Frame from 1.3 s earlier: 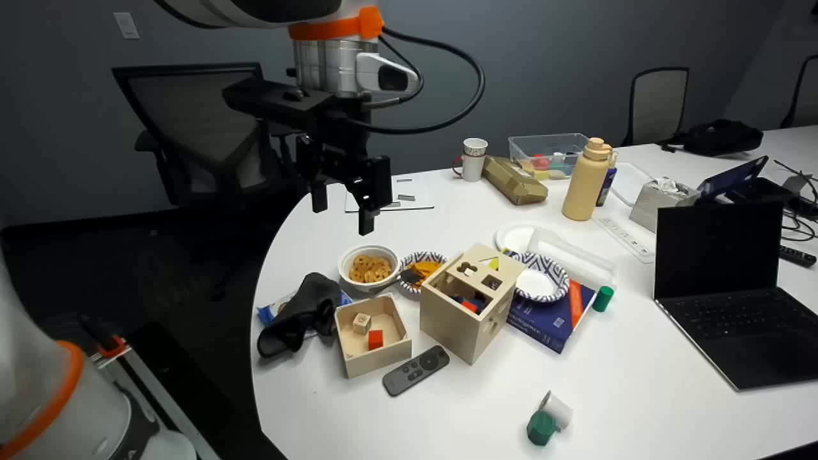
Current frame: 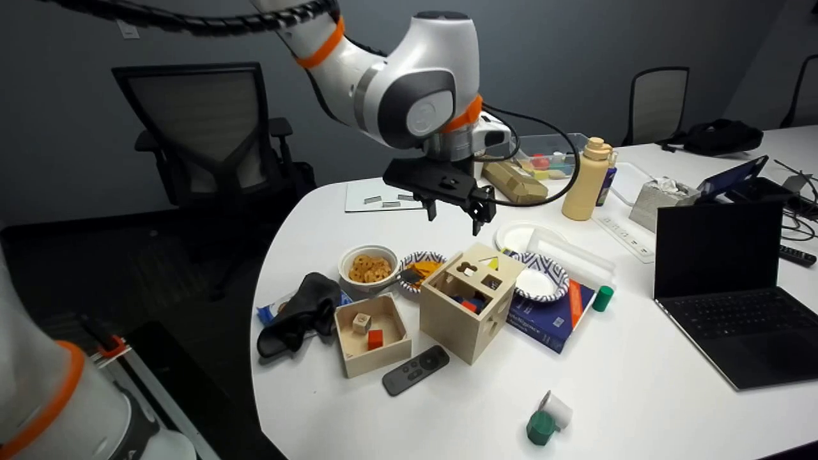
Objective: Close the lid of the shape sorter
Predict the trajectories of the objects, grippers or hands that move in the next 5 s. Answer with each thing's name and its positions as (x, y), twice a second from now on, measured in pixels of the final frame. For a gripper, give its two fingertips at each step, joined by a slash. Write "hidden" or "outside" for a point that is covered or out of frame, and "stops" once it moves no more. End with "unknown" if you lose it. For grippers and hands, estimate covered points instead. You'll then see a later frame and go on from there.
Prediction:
wooden lid with shape holes: (486, 270) (486, 270) (486, 270) (486, 270) (486, 270) (486, 270) (484, 272) (480, 275) (472, 281) (465, 288) (461, 291)
gripper: (474, 232)/(433, 219) (490, 233)/(453, 220) (506, 243)/(470, 230) (516, 247)/(481, 233) (520, 253)/(486, 238) (518, 259)/(485, 243) (516, 262)/(483, 246) (512, 267)/(479, 250) (506, 272)/(473, 254) (499, 277)/(466, 258) (496, 281)/(463, 262)

